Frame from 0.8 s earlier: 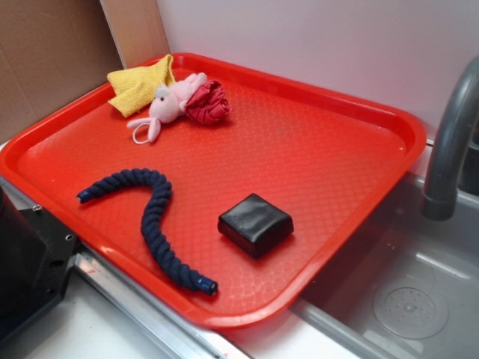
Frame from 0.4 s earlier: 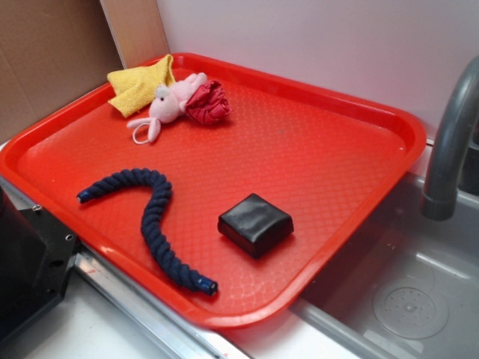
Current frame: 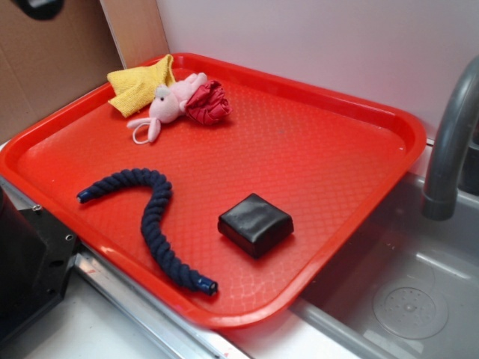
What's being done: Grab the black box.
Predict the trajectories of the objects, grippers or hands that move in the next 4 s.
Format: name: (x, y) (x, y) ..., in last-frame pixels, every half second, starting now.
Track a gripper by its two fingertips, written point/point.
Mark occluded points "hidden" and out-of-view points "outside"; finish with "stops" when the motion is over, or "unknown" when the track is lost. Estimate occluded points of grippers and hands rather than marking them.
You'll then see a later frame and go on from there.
black box: (255, 225) (255, 225) (255, 225) (255, 225) (255, 225) (255, 225) (255, 225) (210, 143) (165, 61)
robot's right gripper: outside/(53, 6) (129, 27)/(145, 59) (219, 37)/(193, 75) (268, 84)/(204, 119) (279, 129)/(218, 164) (287, 187)/(237, 230) (289, 211)/(243, 255) (284, 214)/(242, 254) (201, 69)/(188, 100)

